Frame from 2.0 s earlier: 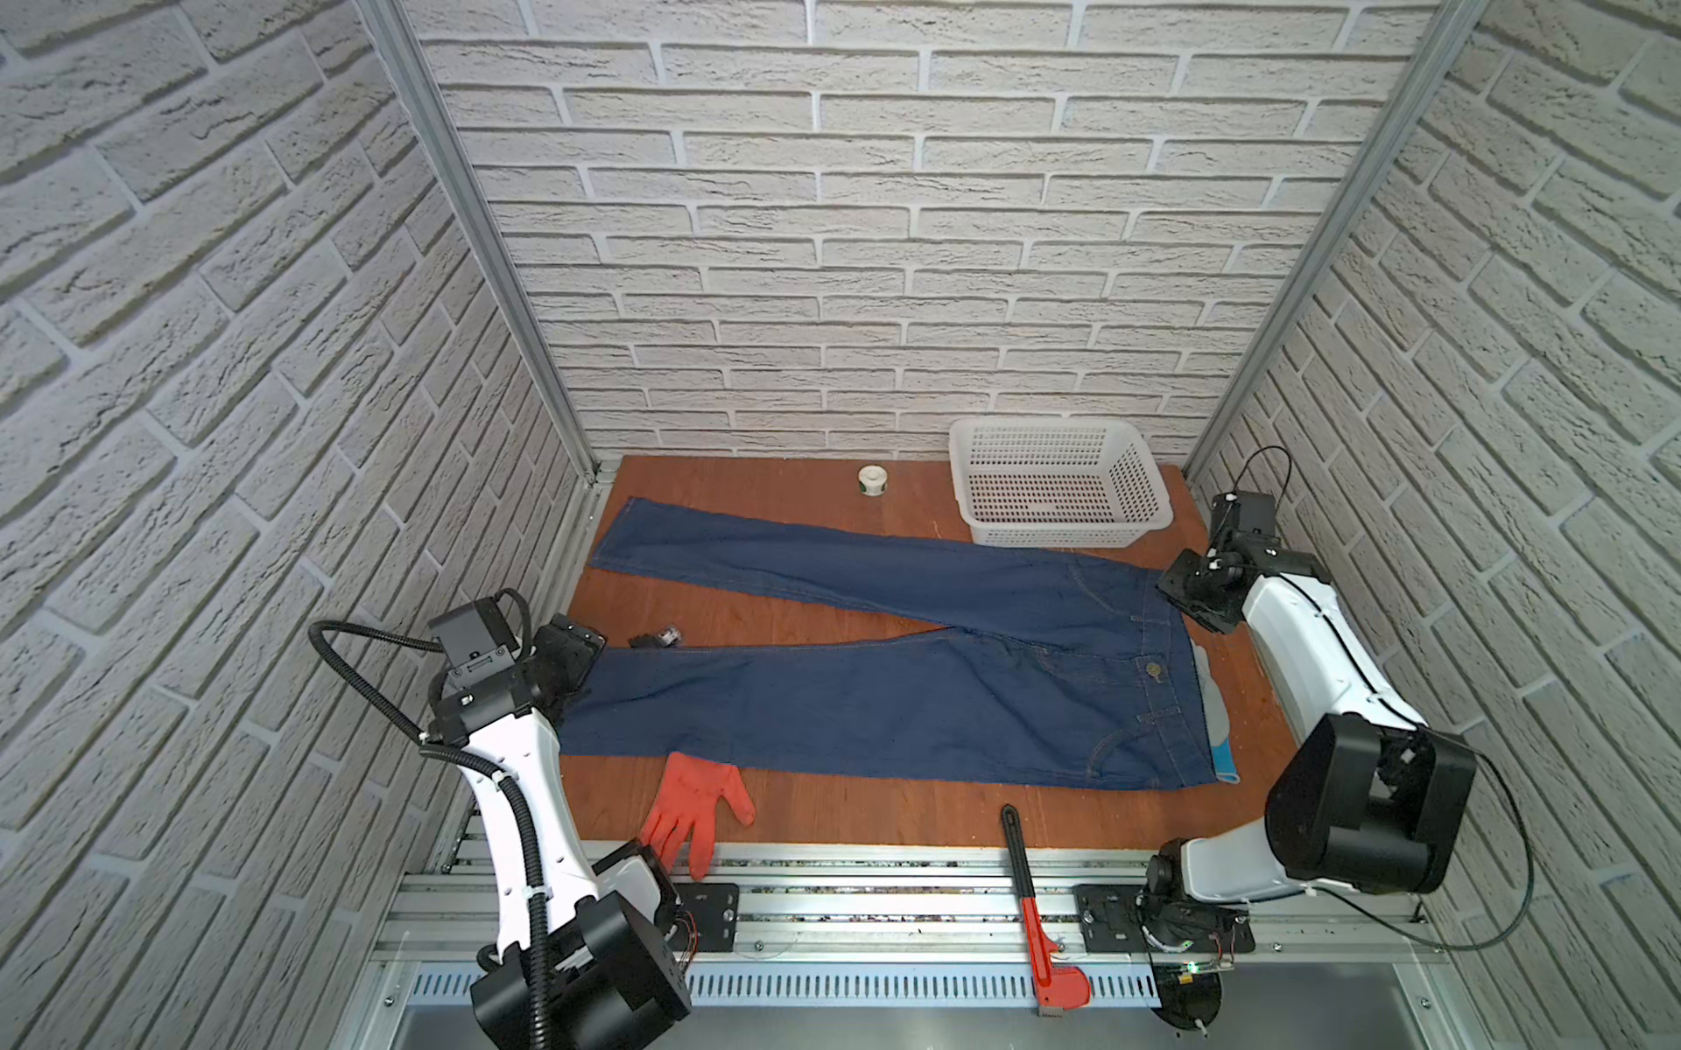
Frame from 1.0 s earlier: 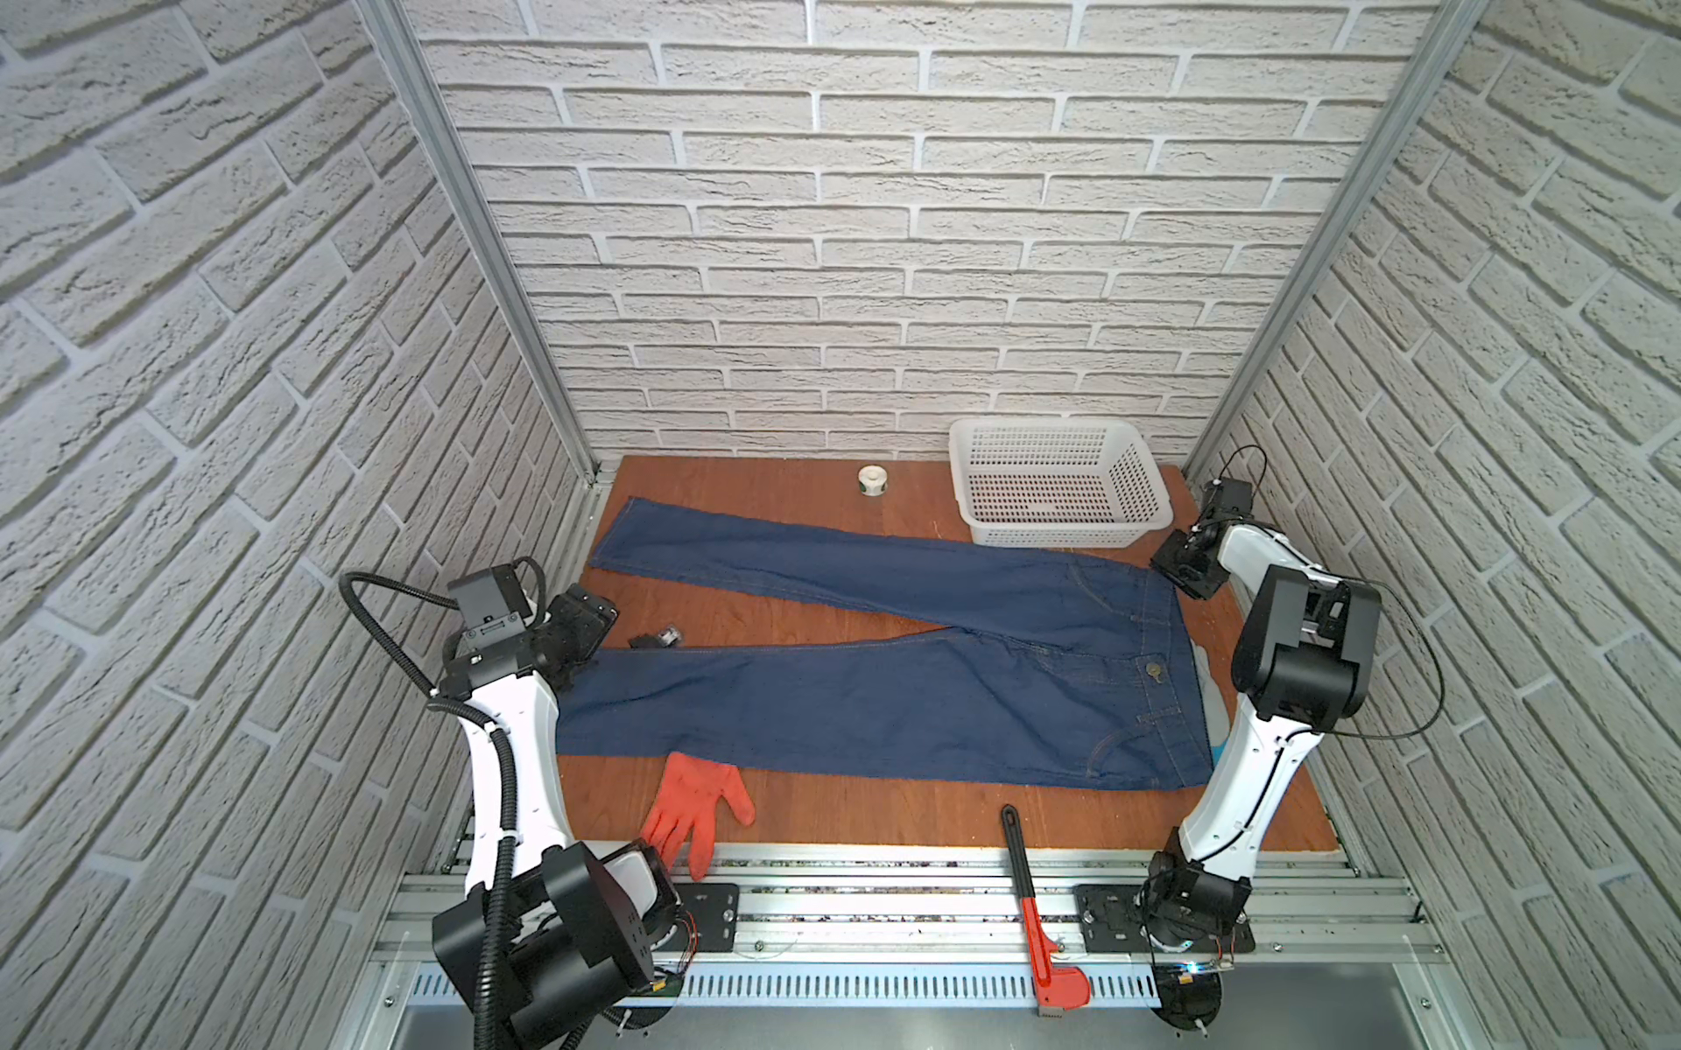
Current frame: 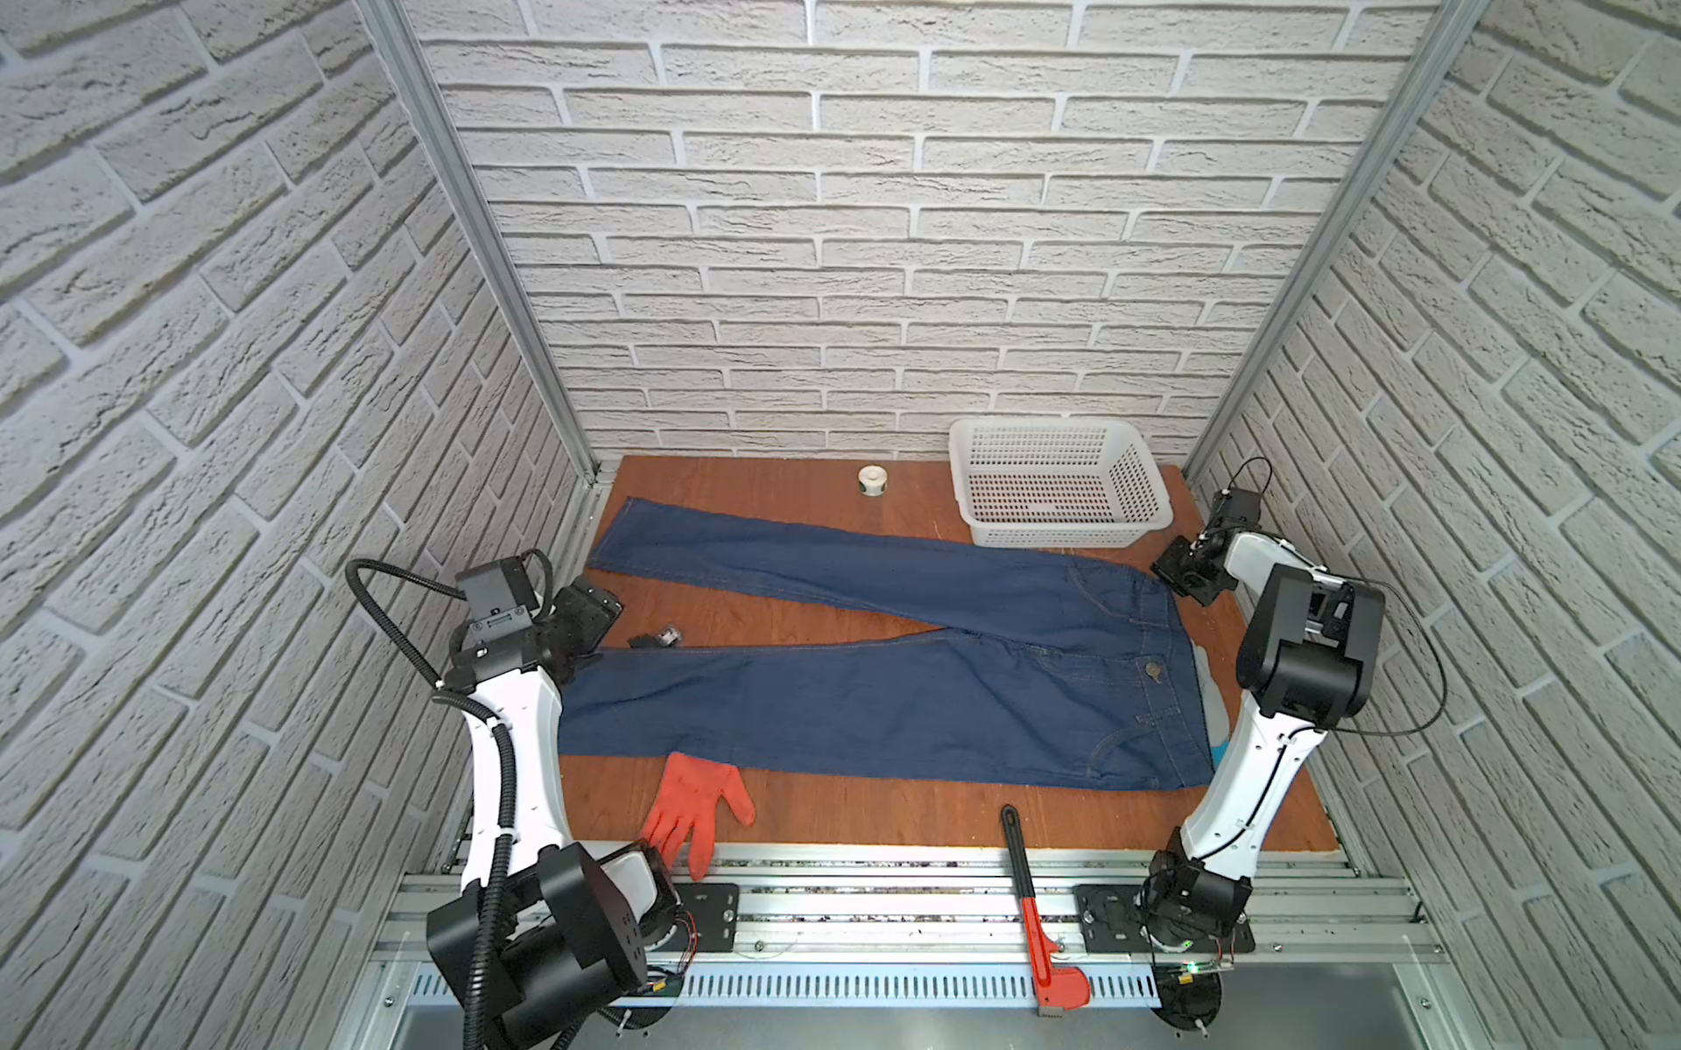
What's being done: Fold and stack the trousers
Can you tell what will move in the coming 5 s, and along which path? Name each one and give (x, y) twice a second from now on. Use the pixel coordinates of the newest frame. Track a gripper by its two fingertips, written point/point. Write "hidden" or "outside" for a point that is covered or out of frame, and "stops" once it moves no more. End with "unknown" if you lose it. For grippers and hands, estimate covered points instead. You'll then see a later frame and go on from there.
robot's left gripper: (585, 640)/(613, 592) (584, 609)/(609, 565) (596, 520)/(624, 483) (620, 513)/(644, 488) (615, 517)/(637, 492) (612, 523)/(630, 499) (586, 580)/(608, 549) (578, 533)/(601, 506) (588, 559)/(610, 538) (596, 561)/(599, 558) (596, 546)/(596, 545)
robot's right gripper: (1162, 578)/(1163, 579) (1182, 582)/(1183, 582) (1172, 589)/(1173, 589) (1143, 593)/(1144, 594) stops

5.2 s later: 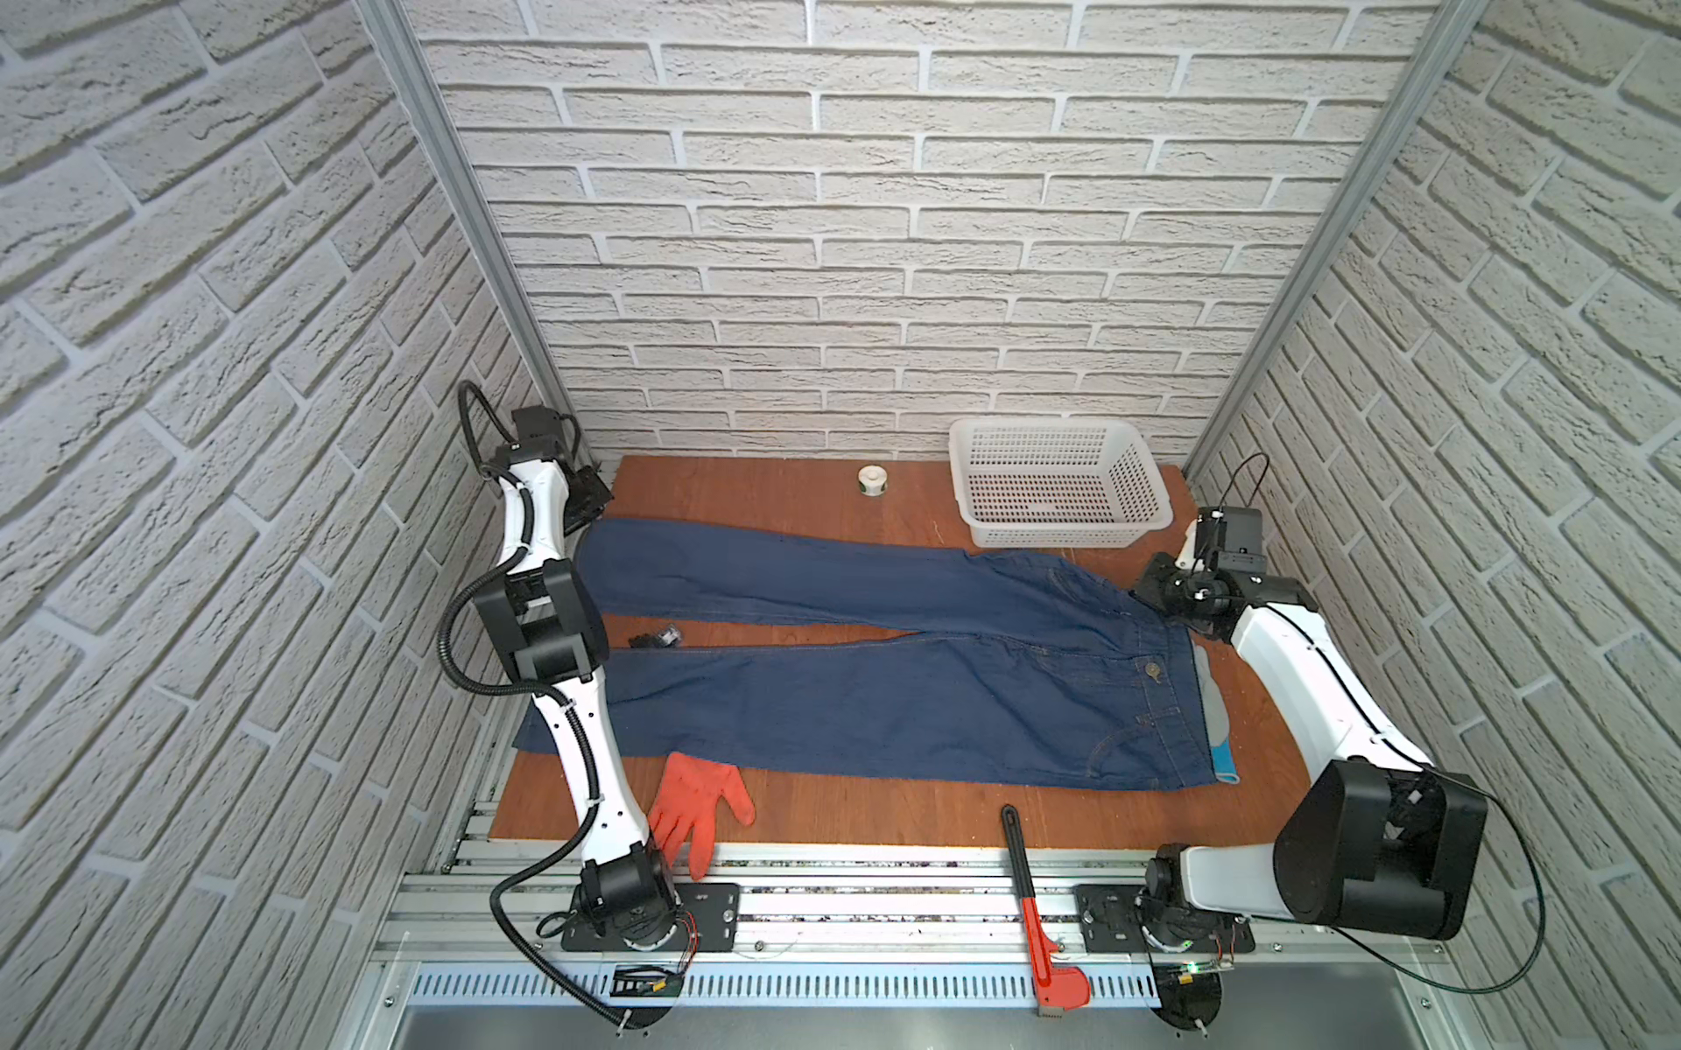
blue denim trousers: (911, 664) (904, 662) (906, 644) (914, 627) (908, 640) (885, 669) stops
robot's left gripper: (587, 514)/(589, 513) (545, 533)/(546, 532) (525, 502)/(526, 501) (548, 448)/(549, 447) (540, 521)/(541, 519) (519, 632)/(519, 630) (511, 691)/(511, 689) (502, 721)/(502, 719) (496, 736)/(496, 735) (472, 743)/(480, 691) (542, 695)/(559, 646)
robot's right gripper: (1145, 588)/(1146, 588) (1164, 588)/(1165, 588) (1176, 533)/(1177, 533) (1180, 477)/(1181, 477) (1214, 537)/(1214, 538) (1214, 612)/(1215, 612) (1217, 644)/(1218, 645) (1218, 668)/(1219, 668) (1222, 670)/(1236, 682) (1225, 646)/(1250, 666) (1077, 631)/(1099, 642)

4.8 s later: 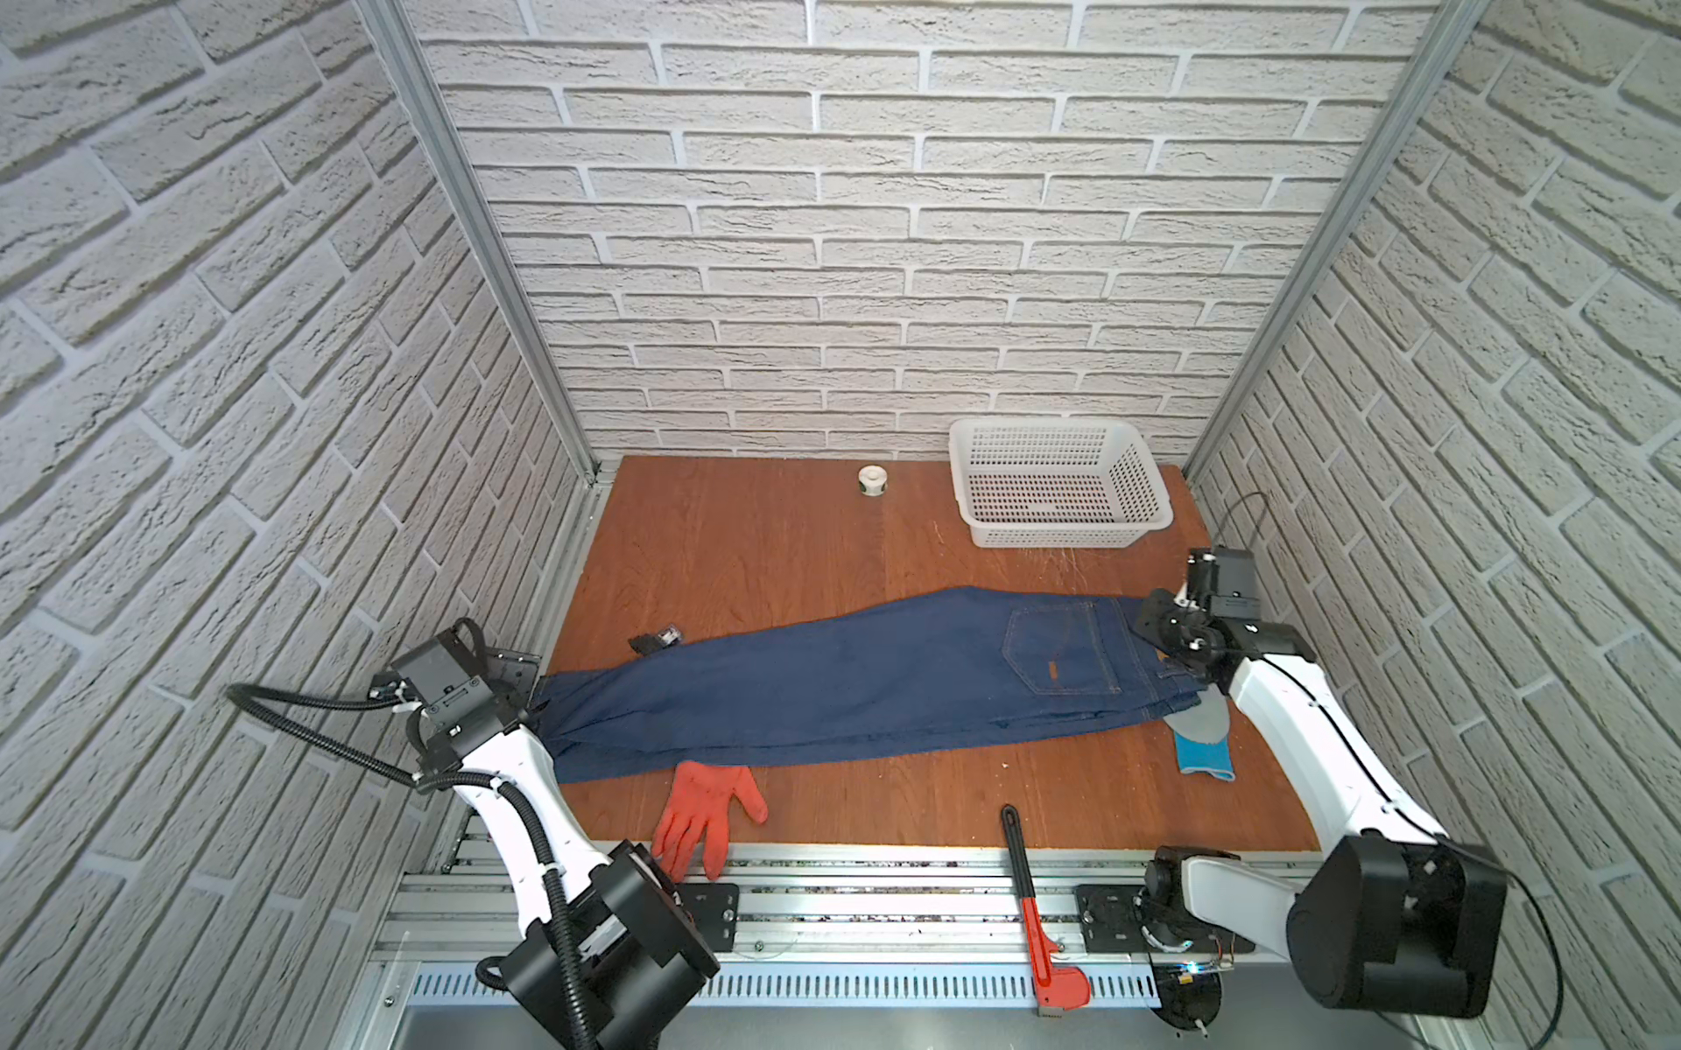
robot's left gripper: (495, 707)/(508, 654) (553, 708)/(572, 655) (540, 724)/(555, 670) (550, 727)/(567, 678) (556, 735)/(580, 684) (534, 695)/(559, 652) (555, 690)/(571, 668) (549, 711)/(571, 682) (557, 701)/(561, 695) stops
robot's right gripper: (1137, 614)/(1163, 629) (1066, 663)/(1086, 674) (1090, 655)/(1109, 668) (1096, 657)/(1115, 670) stops

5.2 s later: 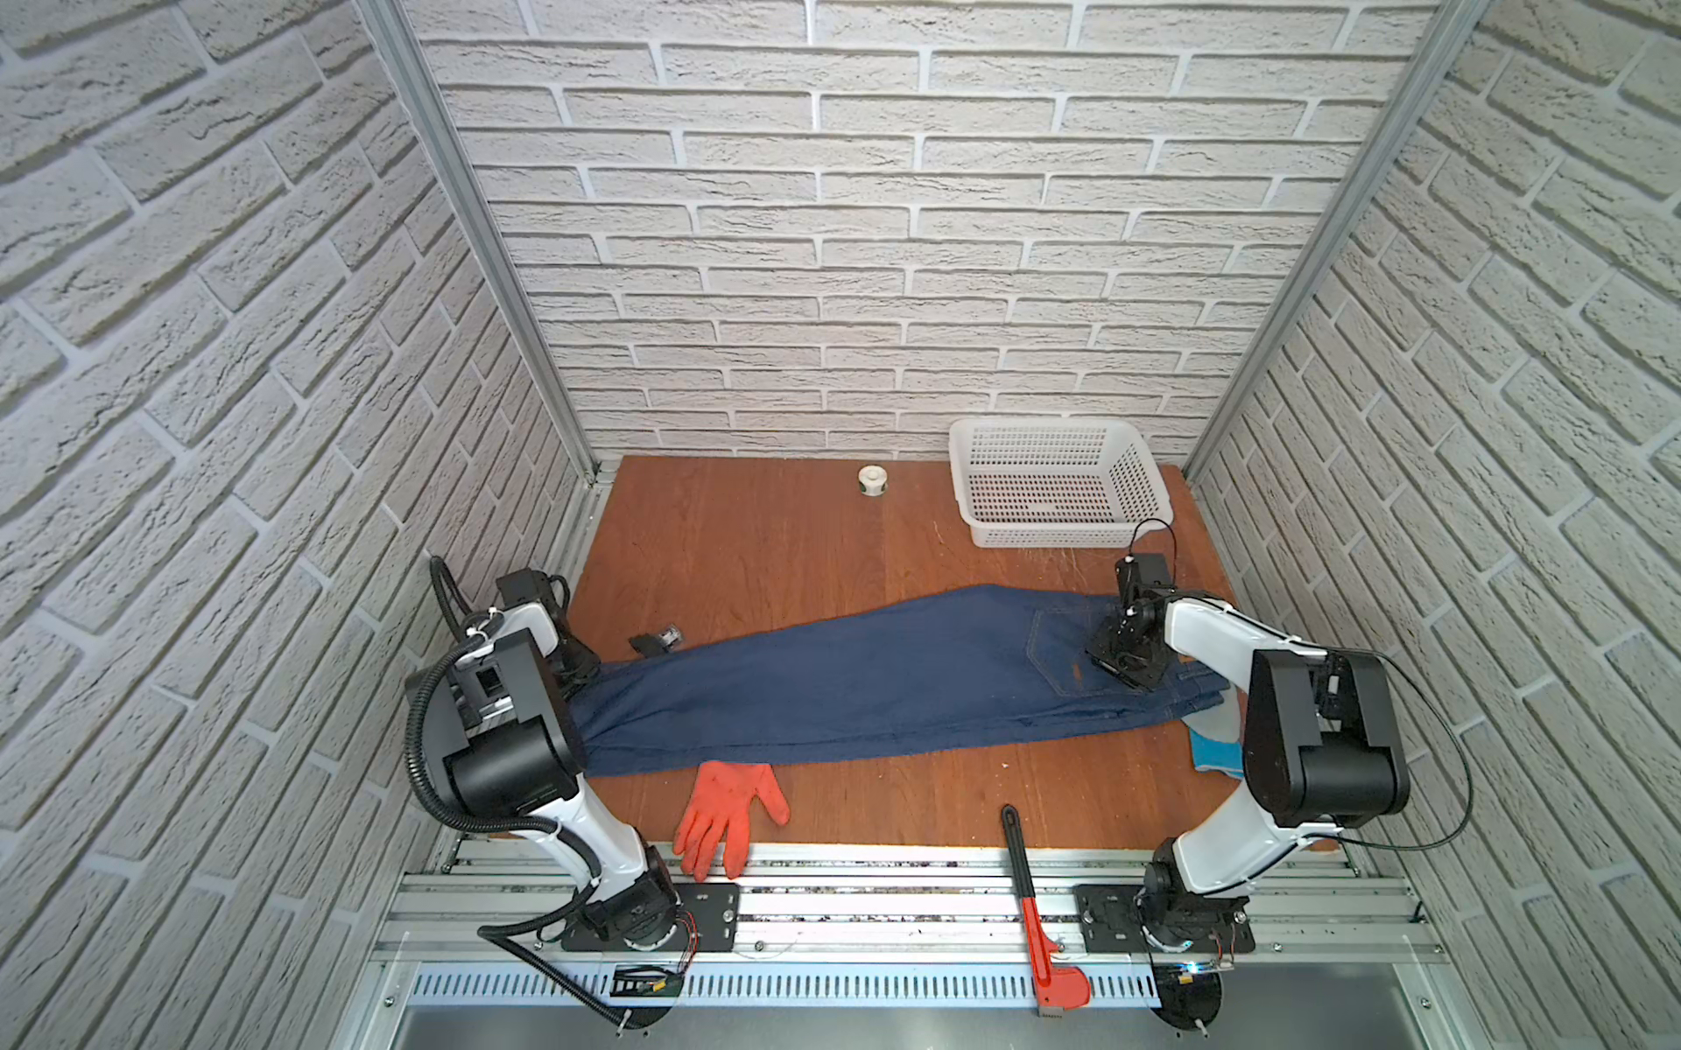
blue denim trousers: (898, 677) (896, 680) (896, 680) (896, 680) (896, 680) (896, 680) (896, 680) (896, 680) (896, 680) (875, 677) (856, 675)
robot's left gripper: (556, 696)/(559, 693) (534, 662)/(546, 650) (539, 696)/(576, 654) (556, 739)/(586, 682) (533, 716)/(569, 669) (530, 732)/(571, 695) (537, 741)/(573, 709) (560, 726)/(575, 713) (565, 710)/(567, 708) (528, 663)/(531, 661) (517, 626)/(520, 624)
robot's right gripper: (1102, 667)/(1115, 675) (1101, 668)/(1114, 676) (1100, 664)/(1116, 673) (1055, 647)/(1081, 656) (977, 683)/(1001, 685) (942, 710)/(964, 710) (924, 704)/(945, 703) (920, 698)/(940, 698) (922, 698)/(942, 697) (925, 676)/(947, 675) (944, 658)/(967, 658)

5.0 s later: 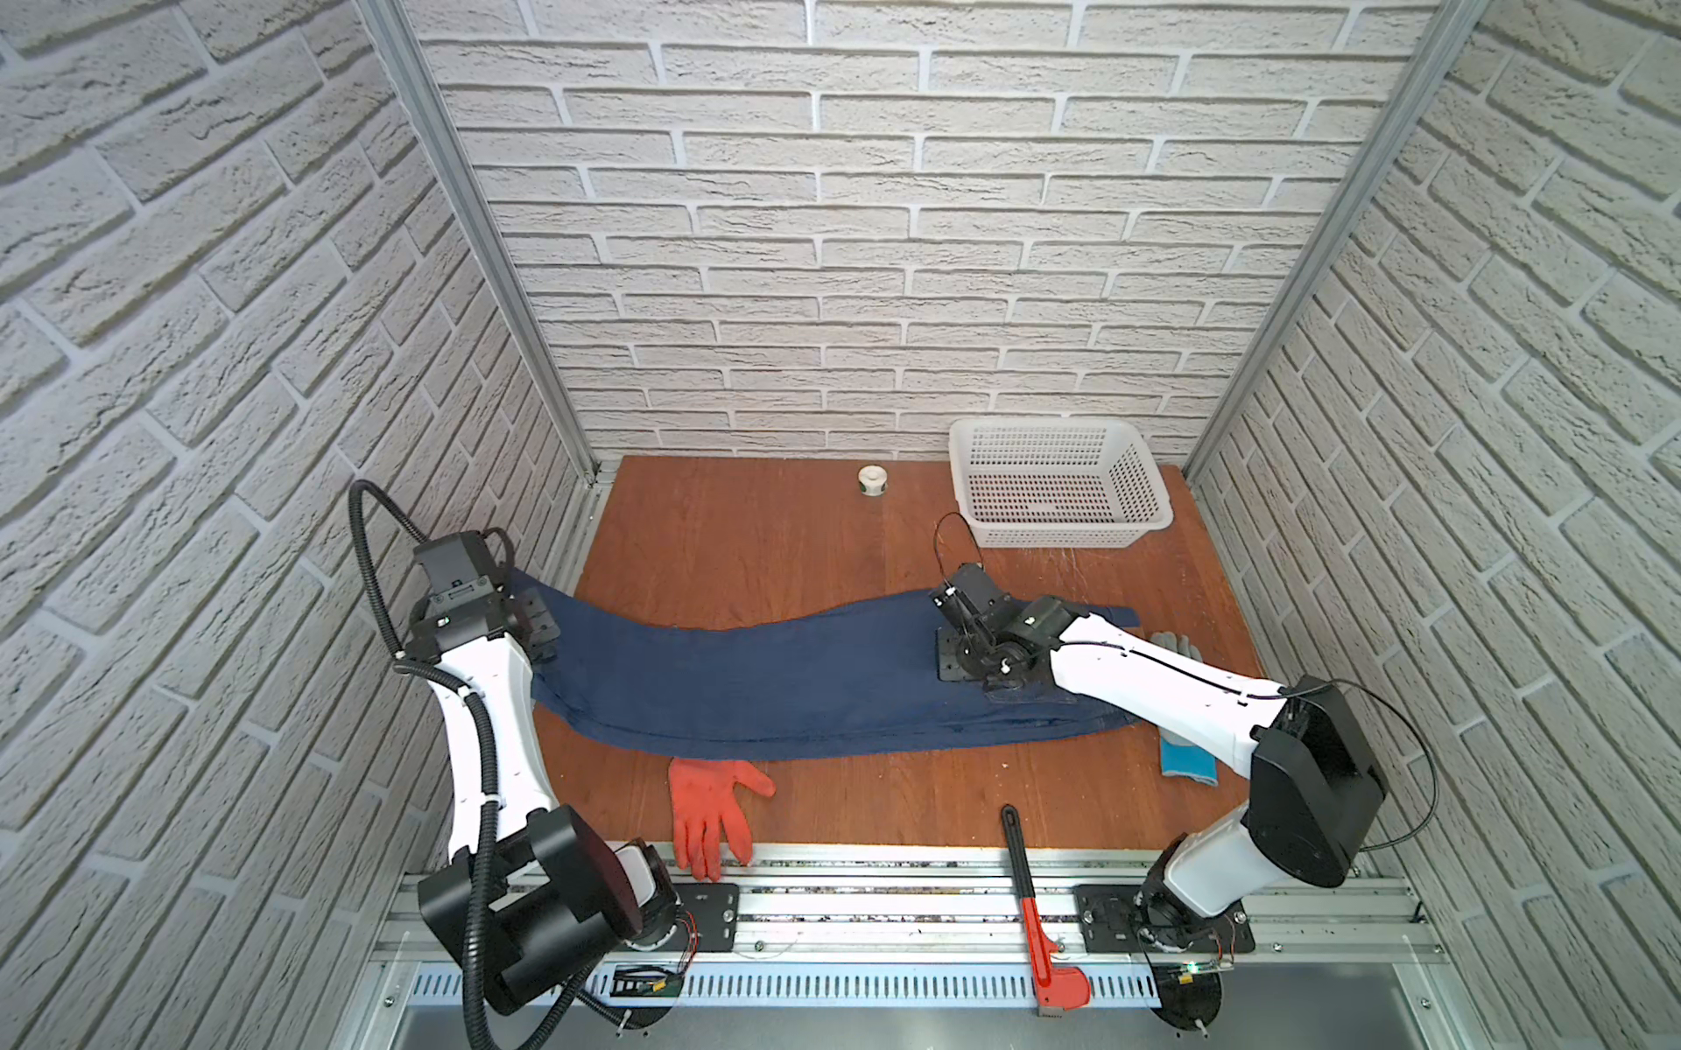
blue denim trousers: (856, 675) (897, 673) (922, 675) stops
robot's left gripper: (517, 626)/(520, 624) (673, 614)/(676, 612) (806, 628)/(808, 627) (856, 629)/(859, 628) (875, 639)/(877, 638) (894, 665)/(927, 657) (807, 591)/(859, 571) (702, 679)/(750, 649) (715, 705)/(758, 672) (725, 693)/(766, 662) (735, 689)/(761, 669)
robot's right gripper: (944, 658)/(967, 658) (1004, 648)/(1027, 652) (1032, 637)/(1055, 642) (1038, 639)/(1060, 644) (1039, 642)/(1062, 648) (1039, 643)/(1062, 648) (974, 648)/(1000, 650) (939, 681)/(966, 681) (931, 684)/(954, 685) (905, 677)/(923, 678) (919, 674)/(944, 673)

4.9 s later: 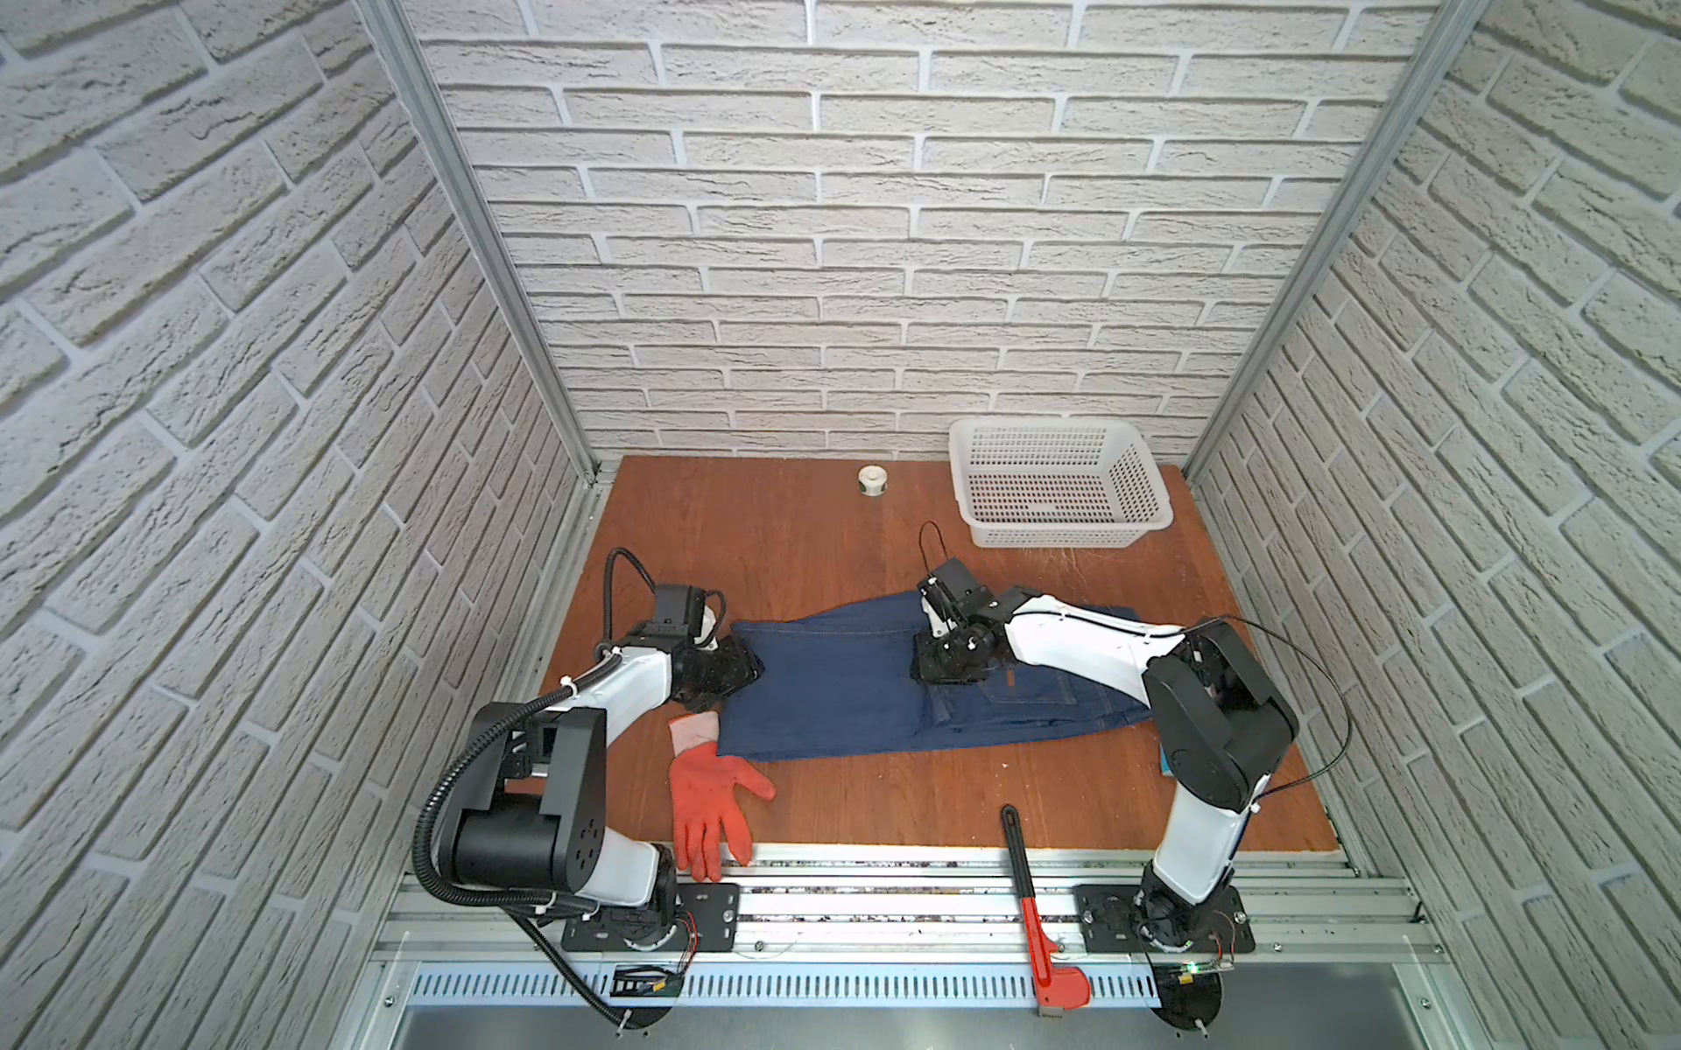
blue denim trousers: (935, 675) (935, 675) (856, 664) (855, 665) (854, 667) (888, 675) (906, 669) (919, 667) (931, 667) stops
robot's left gripper: (732, 690)/(761, 667) (748, 687)/(749, 687) (679, 637)/(680, 636) (661, 630)/(662, 629) (765, 627)/(766, 626) (893, 638)/(894, 637) (966, 639)/(967, 639) (974, 643)/(975, 643) (1006, 634)/(1007, 634) (1000, 636)/(1034, 623) (923, 630)/(962, 615)
robot's right gripper: (912, 675)/(935, 675) (952, 645)/(980, 646) (990, 633)/(1019, 635) (1004, 658)/(1032, 661) (1008, 658)/(1034, 663) (1019, 675)/(1040, 681) (1021, 675)/(1034, 679) (1017, 676)/(1026, 680) (1016, 676)/(1026, 679) (1054, 633)/(1078, 640) (1031, 645)/(1050, 650)

